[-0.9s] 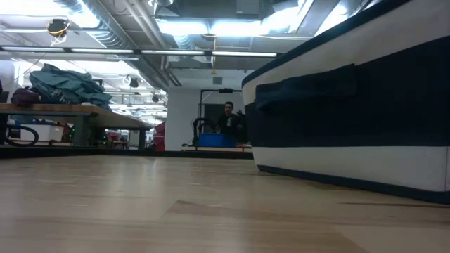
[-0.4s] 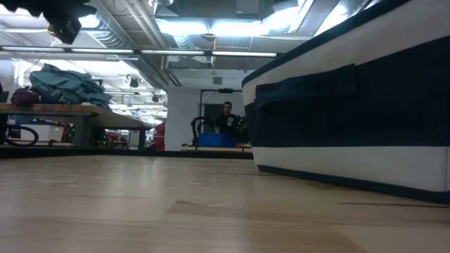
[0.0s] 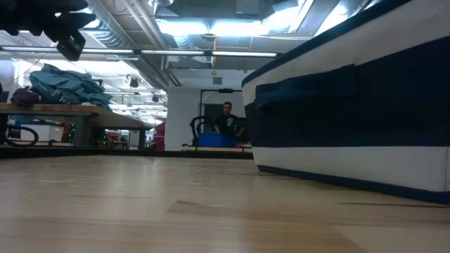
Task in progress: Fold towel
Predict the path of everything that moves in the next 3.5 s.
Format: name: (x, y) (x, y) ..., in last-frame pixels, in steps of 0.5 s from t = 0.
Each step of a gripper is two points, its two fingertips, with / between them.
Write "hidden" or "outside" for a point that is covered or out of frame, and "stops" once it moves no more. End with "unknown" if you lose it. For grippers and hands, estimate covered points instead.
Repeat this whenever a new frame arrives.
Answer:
robot's left gripper: (93, 18)/(86, 9) (88, 11)/(77, 0) (89, 7)/outside (99, 11)/(90, 4) (107, 29)/(101, 23) (106, 50)/(100, 45) stops
robot's right gripper: (389, 29)/(380, 46) (398, 16)/(384, 36) (406, 1)/(387, 23) outside (378, 44)/(364, 58) (371, 48)/(360, 61) stops

